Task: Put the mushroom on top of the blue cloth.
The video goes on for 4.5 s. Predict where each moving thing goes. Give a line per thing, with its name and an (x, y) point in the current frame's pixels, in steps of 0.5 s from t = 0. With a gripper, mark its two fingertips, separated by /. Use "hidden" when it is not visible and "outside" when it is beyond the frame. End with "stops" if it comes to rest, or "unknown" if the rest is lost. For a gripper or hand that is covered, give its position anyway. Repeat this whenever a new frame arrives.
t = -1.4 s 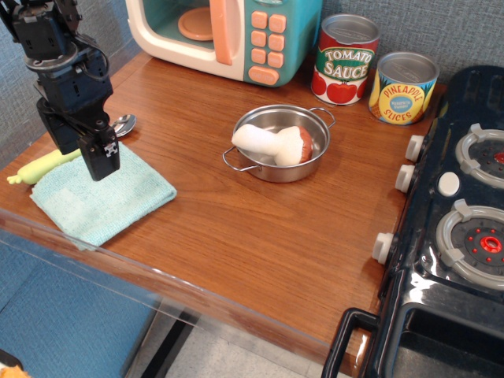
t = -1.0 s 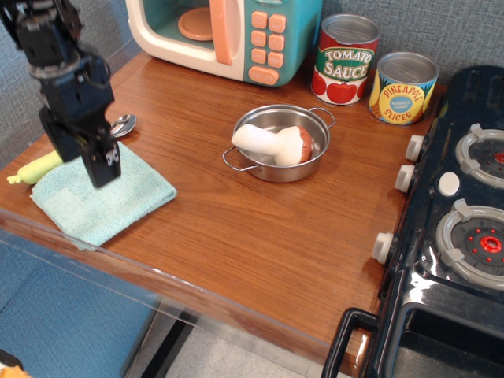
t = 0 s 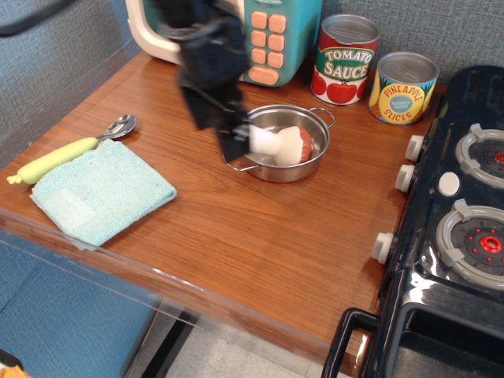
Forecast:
plush mushroom: (277, 143) (280, 141) (283, 142) (285, 143) (287, 143) (283, 141) (266, 109) (194, 91) (131, 114) (76, 137)
black robot gripper: (203, 127)/(235, 157) (245, 123)/(274, 152) (260, 123)/(289, 151) (269, 124)/(298, 151) (280, 130)/(303, 150) (282, 132)/(297, 145) (263, 97)/(276, 108) (190, 77)/(204, 88) (127, 100)/(140, 111) (72, 123)/(85, 134)

